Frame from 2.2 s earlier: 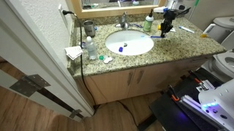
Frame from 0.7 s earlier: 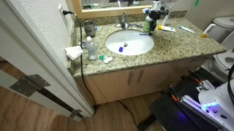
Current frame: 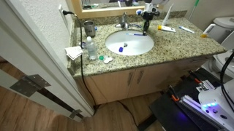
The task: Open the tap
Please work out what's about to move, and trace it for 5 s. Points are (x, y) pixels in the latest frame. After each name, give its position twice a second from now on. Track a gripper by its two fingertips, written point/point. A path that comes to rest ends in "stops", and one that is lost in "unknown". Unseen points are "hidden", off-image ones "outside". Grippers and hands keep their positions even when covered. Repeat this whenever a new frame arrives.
blue toothbrush: (137, 35) (135, 32) (136, 33) (136, 33) (137, 32) (138, 32) (139, 31) (139, 30) (138, 29) (136, 30) (133, 30)
gripper: (144, 36)/(144, 35) (142, 34)/(142, 33) (144, 35)/(144, 34) (144, 35)/(144, 34) (145, 34)/(145, 34) (147, 33)/(146, 33) (148, 33)/(148, 32) (148, 32)/(147, 32) (146, 29)/(145, 29) (145, 30)/(145, 30) (145, 32)/(145, 31)

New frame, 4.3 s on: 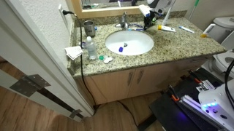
blue toothbrush: (137, 29) (134, 30) (132, 30) (129, 31) (135, 32) (135, 33) (134, 33) (134, 33) (135, 33) (133, 34) (129, 35)
gripper: (145, 30)/(145, 29) (145, 31)/(144, 31) (143, 32)/(143, 31) (138, 30)/(138, 30) (144, 32)/(144, 32) (143, 33)/(143, 32) (142, 33)/(141, 33) (142, 33)/(142, 33) (143, 33)/(142, 33) (142, 33)/(142, 33) (138, 35)/(137, 35)

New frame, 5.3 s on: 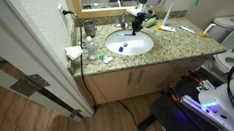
blue toothbrush: (126, 35) (117, 26) (107, 18) (100, 10) (96, 5) (93, 5) (88, 4) (87, 7) (86, 10) stops
gripper: (134, 36)/(134, 35) (122, 30)/(122, 29) (118, 29)/(117, 28) (106, 18)/(105, 18) (100, 13)/(99, 12) (95, 9)/(94, 8) (91, 11)/(90, 11) (91, 13)/(90, 12) (90, 17)/(90, 16) (88, 17)/(88, 17) (89, 20)/(89, 20)

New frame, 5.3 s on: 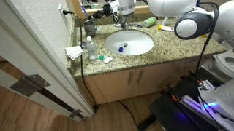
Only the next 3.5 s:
blue toothbrush: (85, 12) (83, 13) (83, 12) (83, 12) (83, 12) (84, 13) (85, 17) (86, 20)

